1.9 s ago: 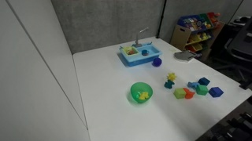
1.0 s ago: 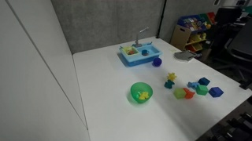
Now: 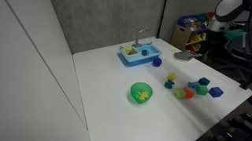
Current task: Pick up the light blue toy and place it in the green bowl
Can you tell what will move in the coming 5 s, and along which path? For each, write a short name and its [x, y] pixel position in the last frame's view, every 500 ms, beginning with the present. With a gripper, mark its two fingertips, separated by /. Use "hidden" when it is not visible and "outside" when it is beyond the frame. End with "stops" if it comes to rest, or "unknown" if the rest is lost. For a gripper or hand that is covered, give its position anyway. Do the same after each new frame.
light blue toy: [194, 85] [194, 85] [194, 85] [194, 85] [194, 85] [194, 85] [194, 85] [194, 85] [194, 85] [193, 84] [189, 78]
gripper: [209, 57]/[200, 60] [207, 62]/[199, 66] [206, 63]/[198, 67] [201, 71]/[195, 76] [201, 77]/[196, 82] [199, 81]/[195, 87] [194, 80]/[191, 86] [193, 81]/[191, 87] [193, 83]/[191, 86] [192, 83]/[191, 85] [188, 77]/[186, 79]

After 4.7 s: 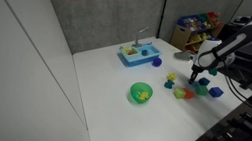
light blue toy: [193, 83] [187, 76] [182, 73] [181, 73] [176, 74] [165, 74] [156, 80] [147, 86] [139, 90] stops
gripper: [191, 81]/[190, 84] [185, 74]/[184, 77] [179, 71]/[179, 74] [179, 71]/[179, 74] [174, 73]/[173, 76] [162, 72]/[160, 75] [152, 77]/[150, 80] [144, 84]/[142, 86] [143, 80]/[138, 86] [149, 69]/[142, 76] [163, 64]/[155, 70]

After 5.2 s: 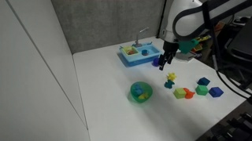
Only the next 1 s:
gripper: [169, 64]/[161, 70] [187, 60]/[179, 66] [201, 49]/[193, 55]

